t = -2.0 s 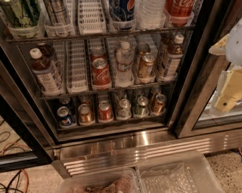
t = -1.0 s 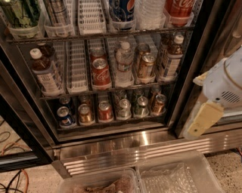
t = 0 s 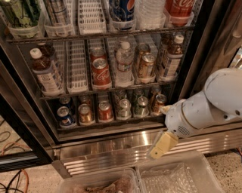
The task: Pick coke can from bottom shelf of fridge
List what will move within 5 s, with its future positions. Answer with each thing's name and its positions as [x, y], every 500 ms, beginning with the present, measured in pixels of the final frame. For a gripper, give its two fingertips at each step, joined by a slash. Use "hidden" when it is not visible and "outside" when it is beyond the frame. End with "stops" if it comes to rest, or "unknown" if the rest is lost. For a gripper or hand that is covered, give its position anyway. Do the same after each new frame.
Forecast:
robot gripper with yellow fingers: [150, 158]/[160, 109] [143, 164]/[156, 117] [136, 170]/[152, 125] [124, 183]/[145, 141] [117, 179]/[139, 144] [113, 172]/[139, 137] [110, 167]/[139, 133] [106, 156]/[137, 129] [96, 149]/[129, 124] [88, 142]/[122, 119] [88, 141]/[123, 119]

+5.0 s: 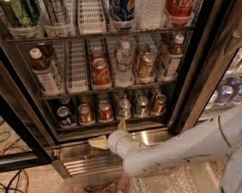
robot gripper with yellow fingers: [88, 141]/[123, 119] [85, 140]/[120, 119] [83, 138]/[118, 118] [83, 130]/[114, 116] [87, 124]/[110, 114] [90, 120]/[112, 113] [93, 117]/[115, 111] [93, 115]/[114, 110] [92, 113]/[113, 109] [95, 111]/[113, 107] [96, 110]/[113, 107]

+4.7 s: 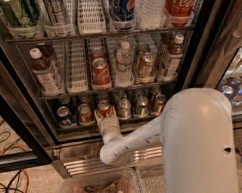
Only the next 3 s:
red coke can: [104, 110] [104, 110] [103, 107] [102, 105] [106, 110] [107, 118] [102, 126]
robot gripper with yellow fingers: [96, 110]/[113, 107] [96, 110]/[113, 107] [94, 108]/[111, 103] [93, 107]/[111, 100] [96, 113]/[114, 105] [97, 122]/[116, 111] [91, 130]/[110, 117]

